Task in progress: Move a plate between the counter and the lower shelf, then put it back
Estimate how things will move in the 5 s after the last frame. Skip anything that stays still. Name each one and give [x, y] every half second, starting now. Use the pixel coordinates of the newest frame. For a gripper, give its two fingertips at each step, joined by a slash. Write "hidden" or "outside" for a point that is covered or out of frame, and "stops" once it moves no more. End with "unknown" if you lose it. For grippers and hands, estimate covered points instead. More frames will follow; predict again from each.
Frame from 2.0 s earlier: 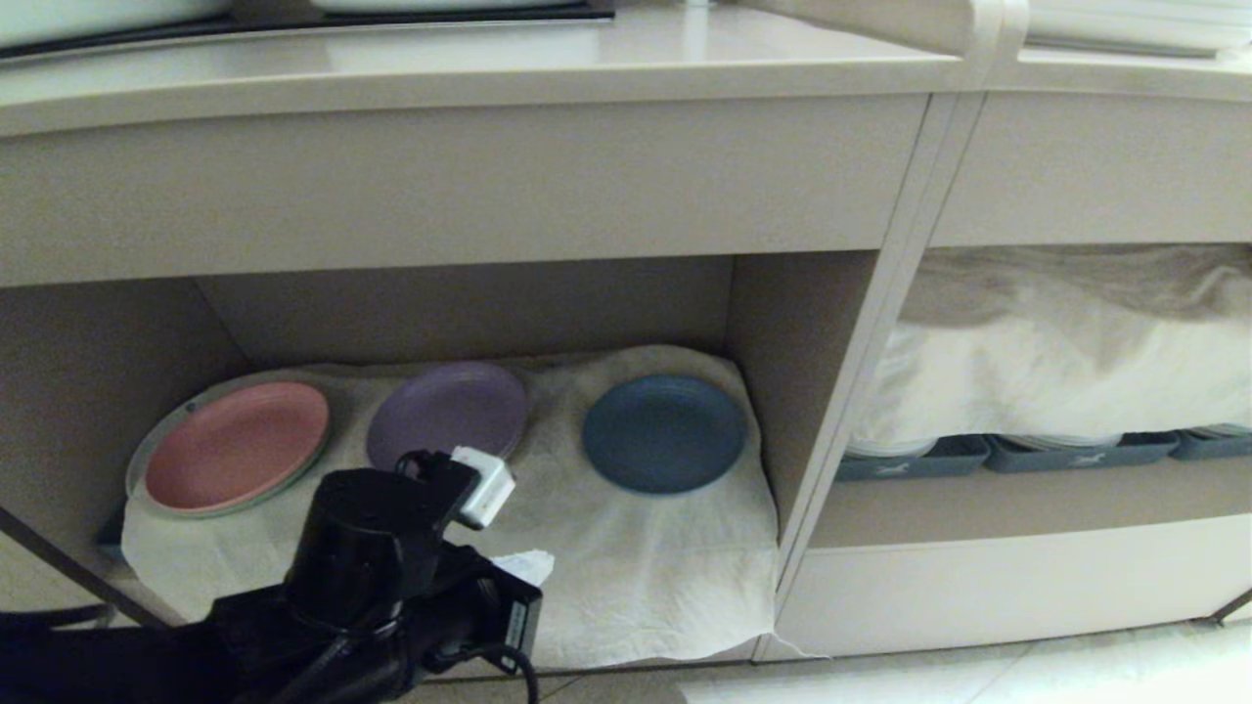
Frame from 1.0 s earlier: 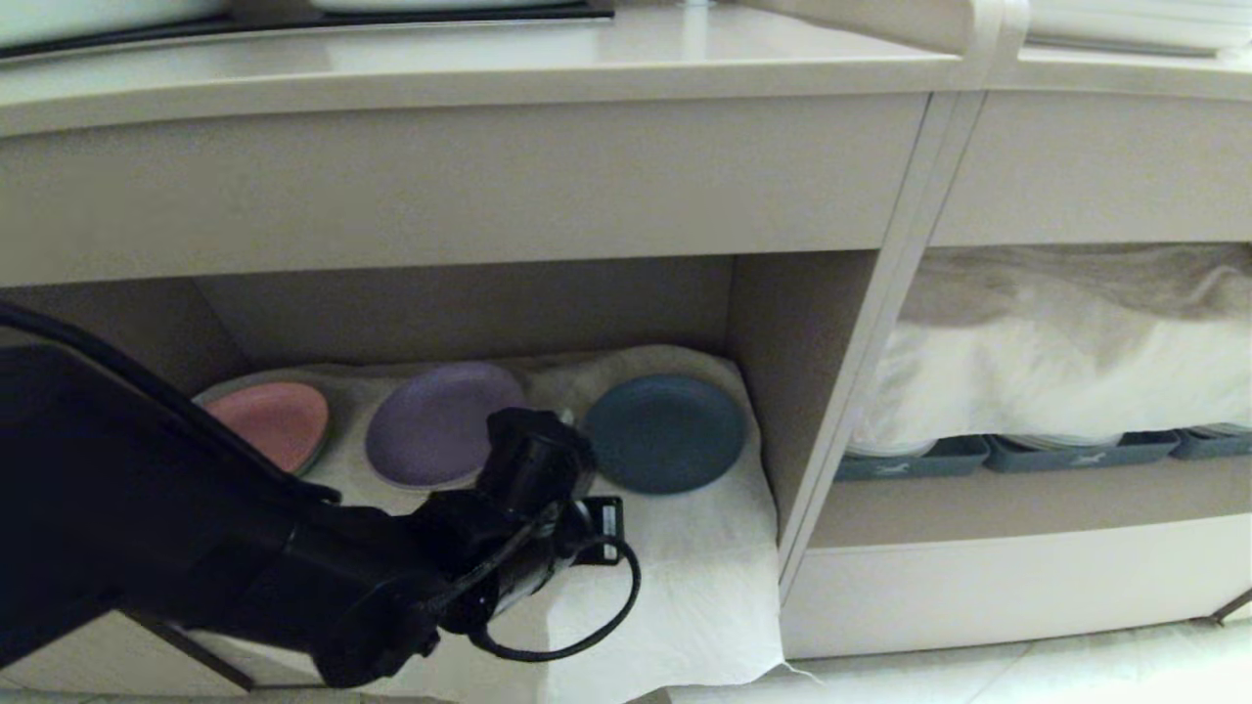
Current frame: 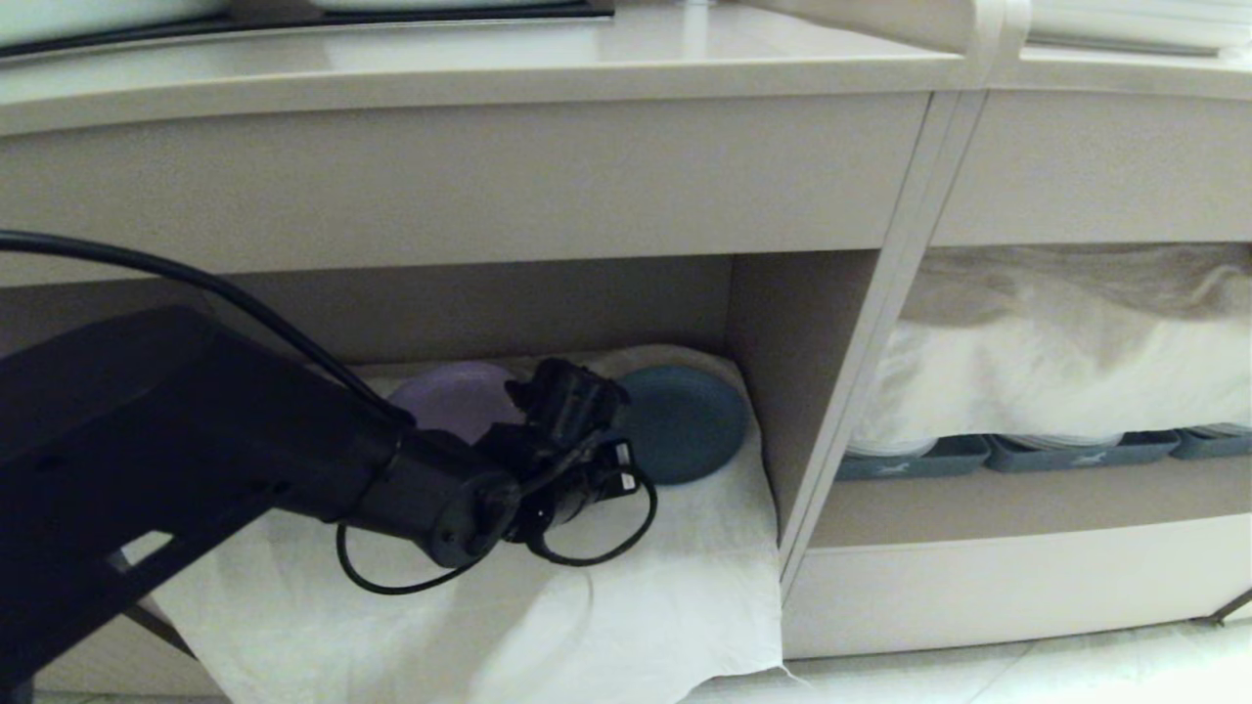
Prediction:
blue plate: [669, 424] [667, 419] [664, 415] [652, 410] [651, 414] stops
robot's left gripper: [606, 468]/[609, 467] [610, 458]/[612, 457] [612, 458]/[614, 458] [593, 463]/[637, 450] [584, 451]/[650, 433] [569, 462]/[645, 441] [574, 456]/[653, 432] [566, 475]/[646, 444] [561, 481]/[641, 449] [556, 473]/[634, 440] [559, 470]/[635, 436]

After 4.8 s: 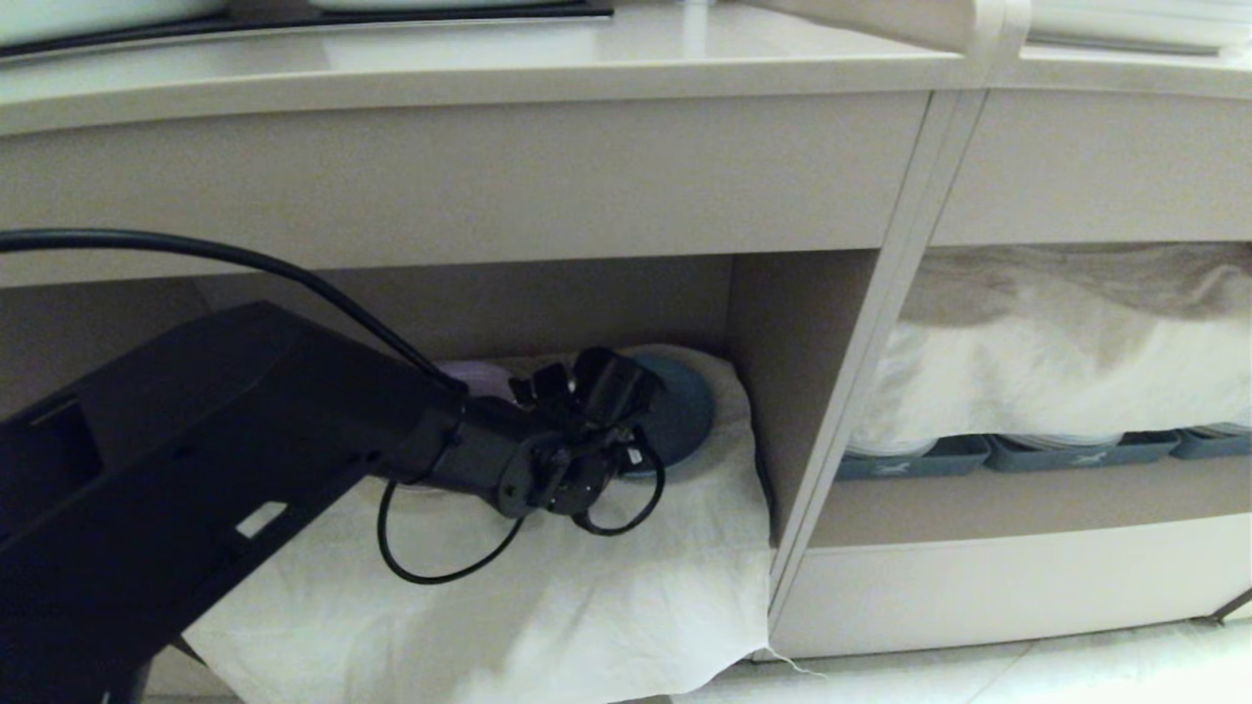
blue plate: [642, 413] [642, 413] [649, 417] [671, 429] [668, 432] [666, 434] [663, 437] [657, 441] [649, 449] [641, 455] [631, 459]
robot's left gripper: [558, 472]/[635, 438] [561, 470]/[632, 438] [590, 457]/[604, 451] [596, 455]/[600, 453] [591, 455]/[595, 454] [589, 450]/[593, 449] [581, 455]/[585, 453] [576, 462]/[579, 460] [570, 469]/[574, 466] [560, 475]/[564, 473] [546, 478]/[550, 475]

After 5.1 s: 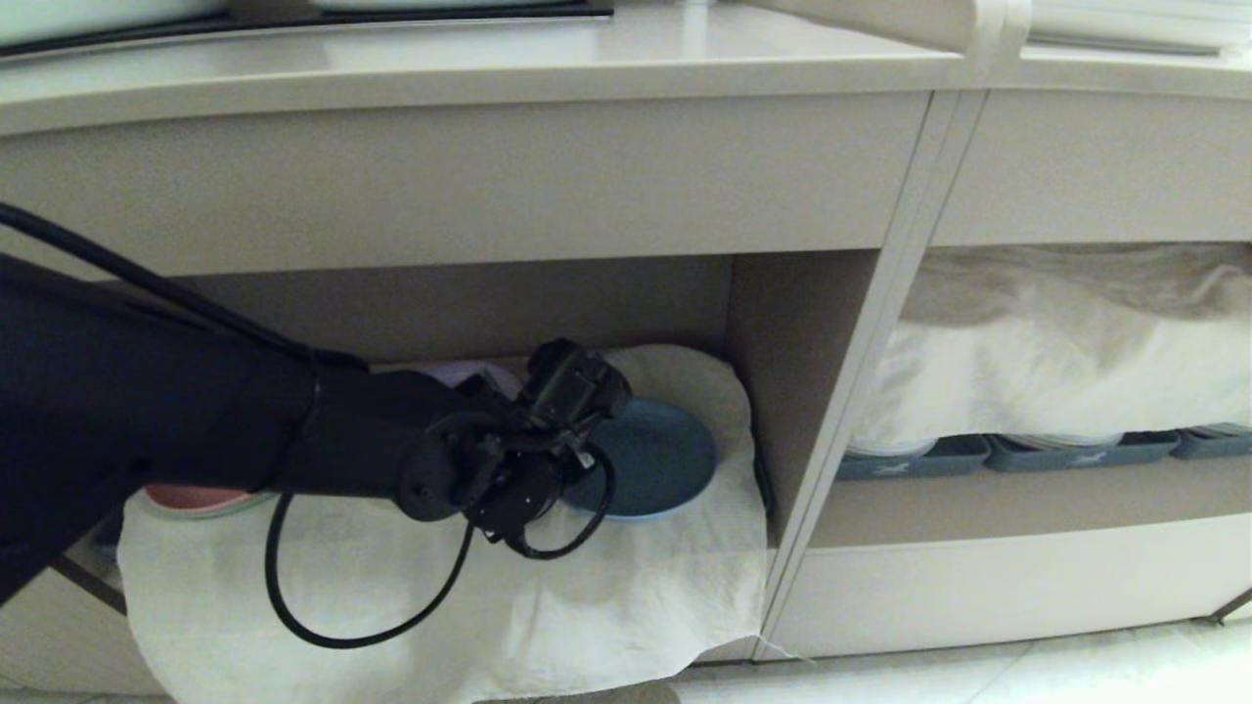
blue plate: [630, 460] [607, 480] [584, 500] [555, 517] [505, 523] [456, 527] [412, 545] [370, 567] [342, 593] [314, 640] [296, 670]
robot's left gripper: [544, 479]/[548, 476] [528, 500]/[532, 497] [494, 523]/[499, 520] [449, 545]/[455, 542] [395, 551]/[400, 547] [344, 559]/[349, 554] [283, 561]/[289, 557] [232, 593]/[239, 588] [203, 616]/[209, 612] [164, 674]/[171, 670] [135, 693]/[142, 689]

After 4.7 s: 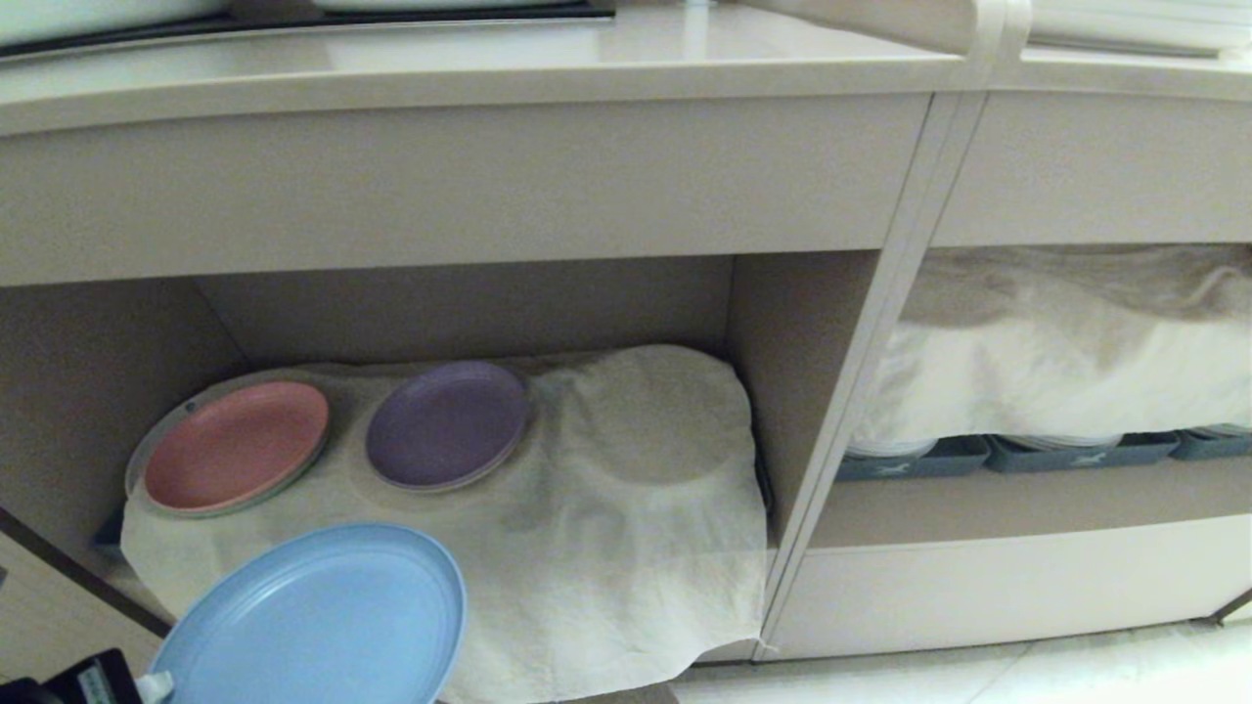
blue plate: [305, 657] [292, 676] [279, 695] stops
robot's left gripper: [152, 691]/[159, 687] [128, 692]/[136, 687] outside outside outside outside stops

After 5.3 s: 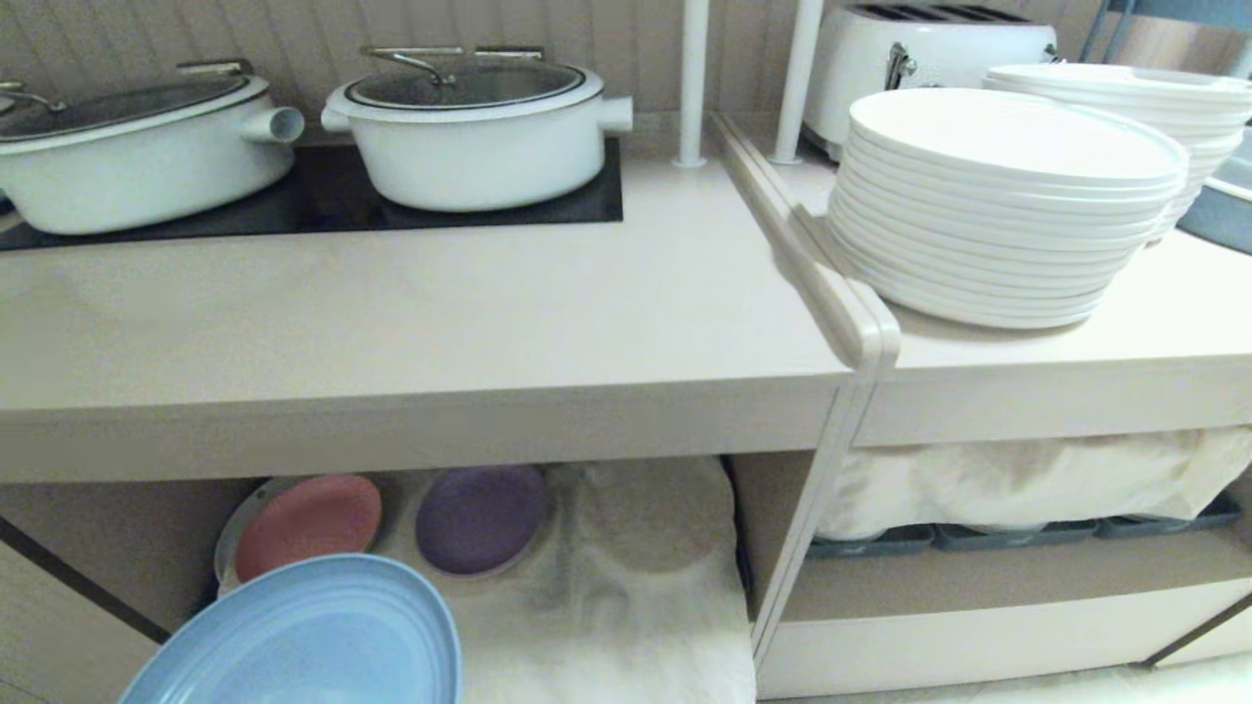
blue plate: [278, 696] [278, 696] [277, 696] [276, 694] [276, 692] [276, 683] [279, 665] [292, 623] [329, 575] [366, 534] [385, 505]
robot's left gripper: outside outside outside outside outside outside outside [129, 667]/[135, 663] [184, 603]/[190, 599] [253, 545]/[258, 542] [301, 511]/[306, 508]

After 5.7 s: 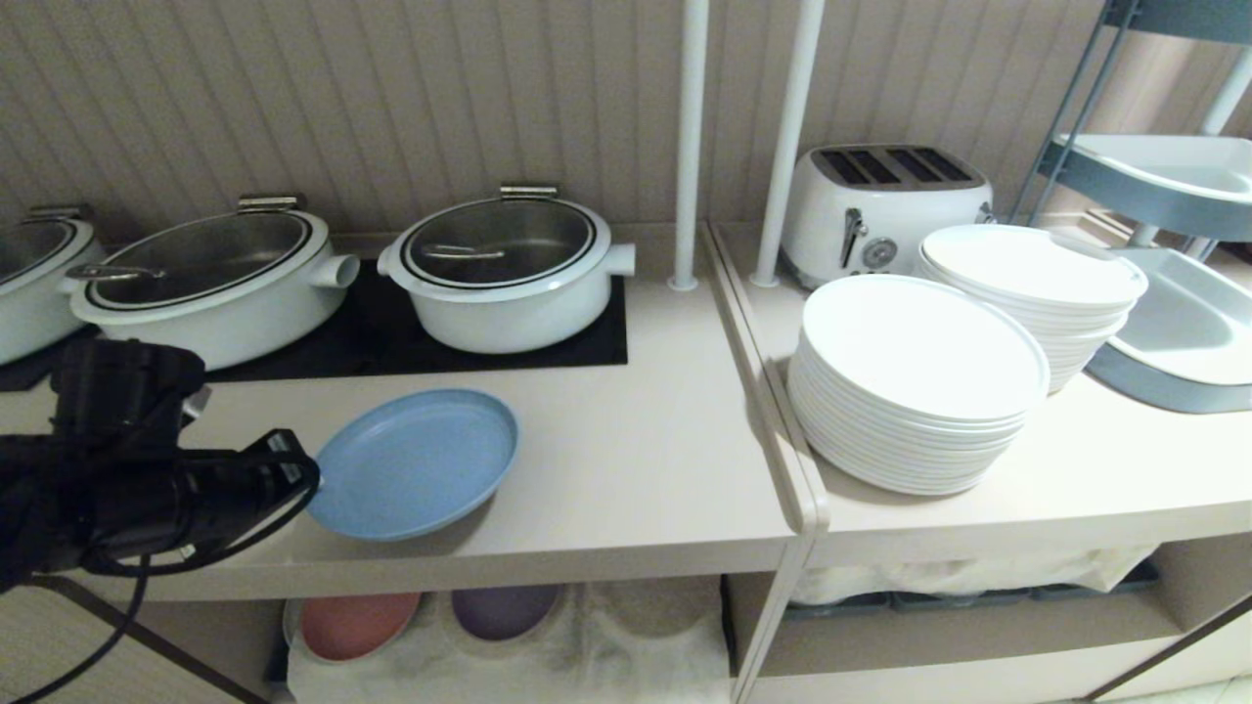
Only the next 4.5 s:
blue plate: [411, 465] [423, 456] [431, 453] [436, 454] stops
robot's left gripper: [314, 487]/[318, 484] [331, 473]/[335, 470] [345, 470]/[349, 467] [349, 472]/[353, 469] [353, 479]/[357, 477] [354, 481]/[358, 478] [332, 494]/[378, 460] [317, 495]/[384, 446] [301, 487]/[376, 431] [275, 479]/[348, 424]

